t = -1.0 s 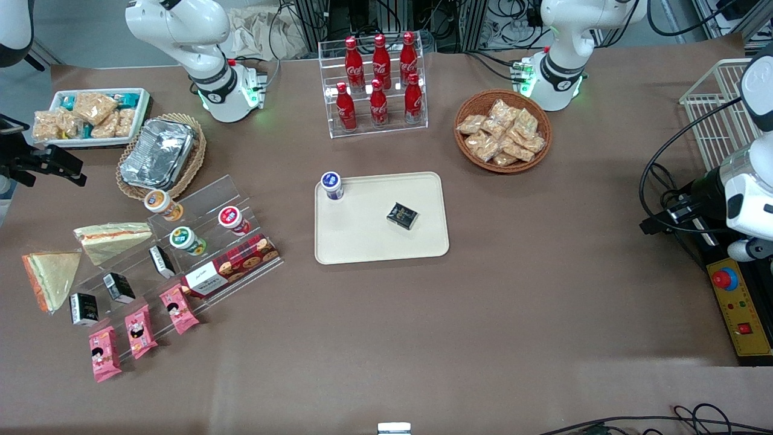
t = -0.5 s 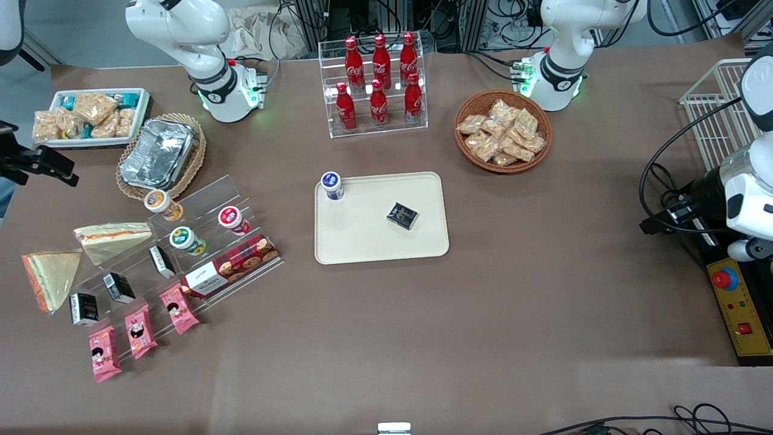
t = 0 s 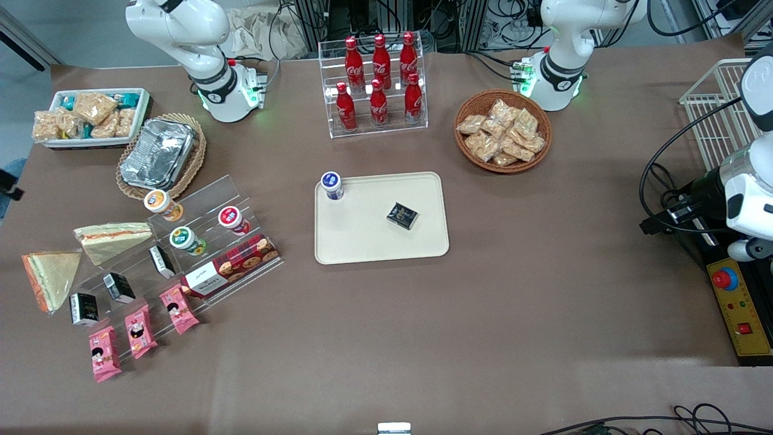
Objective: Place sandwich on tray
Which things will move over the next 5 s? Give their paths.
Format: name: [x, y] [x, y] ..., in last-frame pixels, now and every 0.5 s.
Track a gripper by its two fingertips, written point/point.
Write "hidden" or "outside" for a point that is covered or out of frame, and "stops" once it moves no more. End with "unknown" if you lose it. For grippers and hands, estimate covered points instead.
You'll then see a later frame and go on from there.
wrapped triangular sandwich: [51, 278] [51, 278] [51, 278] [51, 278] [59, 276] [134, 260] [209, 244] [294, 239] [365, 243] [378, 239] [377, 245]
gripper: outside/[24, 196] outside outside/[34, 260] [22, 273]/[59, 271] [47, 275]/[63, 274] [37, 264]/[52, 259] [146, 240]/[155, 232] [291, 231]/[295, 222] [362, 247]/[362, 239] [377, 239]/[376, 233] [370, 255]/[370, 235]

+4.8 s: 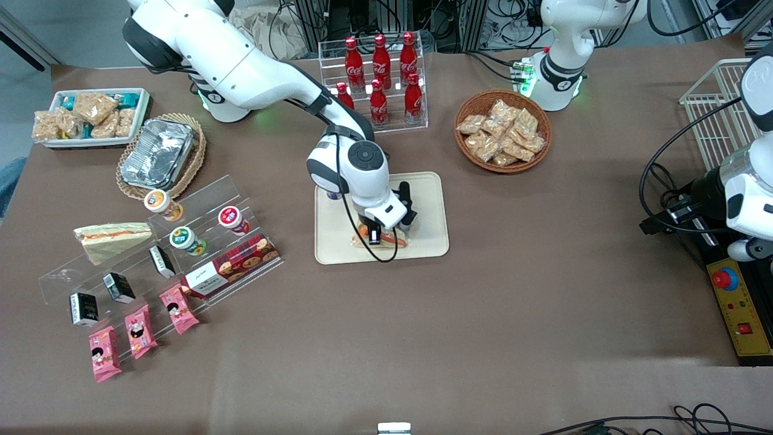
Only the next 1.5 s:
wrapped triangular sandwich: [379, 239] [373, 255] [367, 267] [367, 267]
gripper: [377, 243]/[376, 232] [323, 261]/[334, 229] [186, 249]/[221, 219] [43, 219]/[96, 202]

